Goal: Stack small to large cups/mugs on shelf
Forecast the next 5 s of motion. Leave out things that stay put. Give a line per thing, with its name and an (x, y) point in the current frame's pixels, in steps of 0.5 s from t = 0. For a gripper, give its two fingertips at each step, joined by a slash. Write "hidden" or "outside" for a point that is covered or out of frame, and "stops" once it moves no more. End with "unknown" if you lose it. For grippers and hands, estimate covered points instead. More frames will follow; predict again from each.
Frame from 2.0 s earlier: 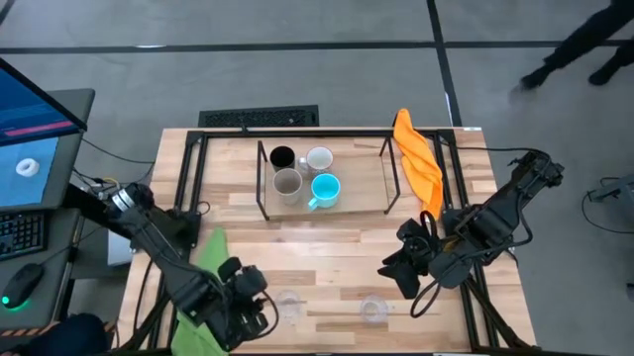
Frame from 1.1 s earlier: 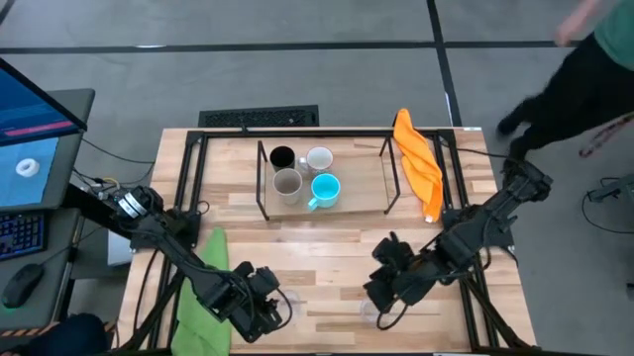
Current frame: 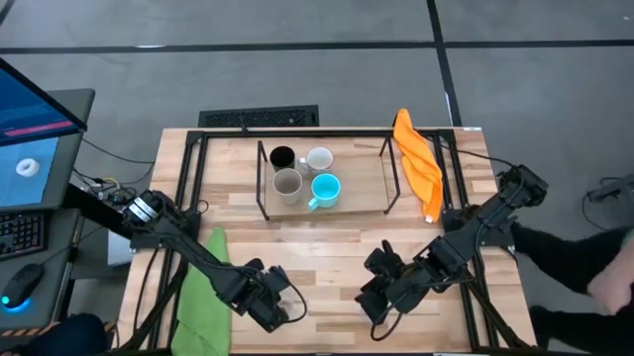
clear plastic cup: (288, 306) (305, 300) (314, 274) (317, 241) (323, 238) (329, 234) (337, 229) (351, 220) (368, 185) (360, 192) (357, 195)
robot's left gripper: (277, 294)/(277, 294) (301, 294)/(301, 294) (305, 268)/(305, 268) (308, 221)/(308, 221) (316, 219)/(316, 219) (320, 215)/(320, 215) (324, 215)/(324, 215) (312, 225)/(318, 234) (284, 232)/(290, 244) (271, 244)/(276, 256) (270, 245)/(274, 257)
robot's right gripper: (355, 300)/(361, 289) (346, 312)/(346, 297) (339, 301)/(337, 284) (331, 273)/(332, 256) (329, 261)/(331, 244) (329, 256)/(331, 242) (330, 250)/(330, 248) (335, 239)/(335, 237) (354, 191)/(355, 190) (344, 197)/(345, 196) (336, 201)/(337, 200)

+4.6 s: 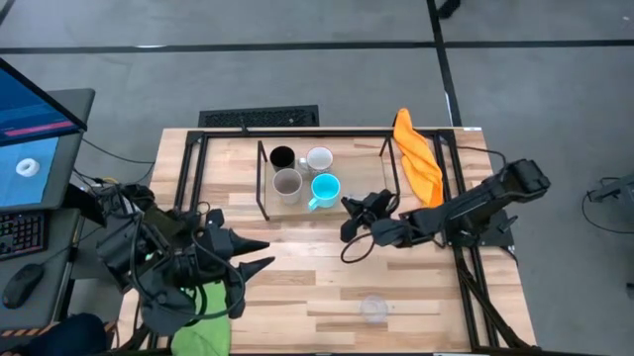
robot's left gripper: (270, 245)/(275, 257) (270, 245)/(274, 257) (270, 246)/(274, 258) (270, 249)/(274, 261) (270, 251)/(274, 263) (270, 253)/(273, 265) stops
robot's right gripper: (342, 199)/(343, 198) (336, 201)/(337, 201) (334, 204)/(336, 202) (336, 204)/(339, 201) (337, 206)/(346, 198) (342, 214)/(350, 206) (353, 215)/(362, 206) (354, 217)/(359, 210) (365, 218)/(365, 218) (361, 207)/(361, 207) (360, 188)/(360, 188)

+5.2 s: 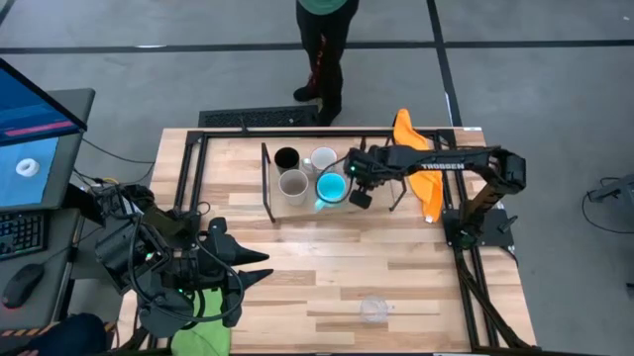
clear plastic cup: (373, 310) (373, 310) (373, 310) (373, 310) (372, 311) (362, 306) (354, 246) (359, 199) (361, 191) stops
robot's left gripper: (269, 258)/(273, 270) (269, 262)/(272, 275) (265, 278)/(266, 291) (265, 280)/(266, 293) (263, 284)/(264, 297) (263, 285)/(264, 298) (281, 283)/(284, 303) (280, 285)/(284, 307) stops
robot's right gripper: (360, 181)/(360, 181) (361, 176)/(362, 174) (396, 251)/(399, 242) (398, 317)/(402, 299) (387, 318)/(388, 305) (381, 315)/(381, 313) (364, 256)/(365, 254) (373, 208)/(375, 207) (373, 209)/(375, 208) (371, 203)/(373, 201) (369, 199)/(371, 198)

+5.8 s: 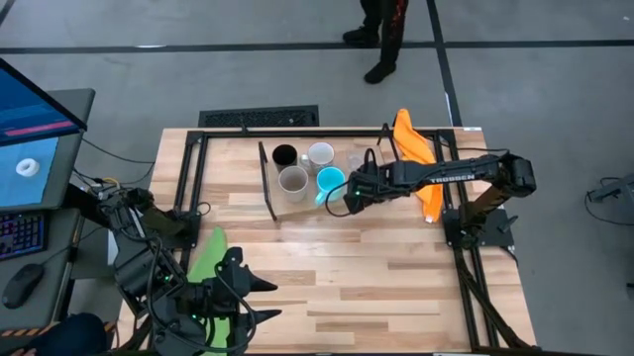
robot's left gripper: (278, 289)/(281, 311) (274, 283)/(277, 305) (245, 227)/(246, 249) (221, 193)/(224, 215) (152, 331)/(123, 354) (226, 259)/(206, 276) (220, 219)/(206, 234) (242, 221)/(235, 234) (246, 225)/(241, 239) stops
robot's right gripper: (363, 195)/(370, 191) (363, 192)/(375, 187) (406, 177)/(409, 167) (426, 188)/(425, 177) (439, 190)/(434, 179) (448, 184)/(443, 173) (431, 193)/(429, 180) (407, 212)/(407, 200) (400, 211)/(401, 199) stops

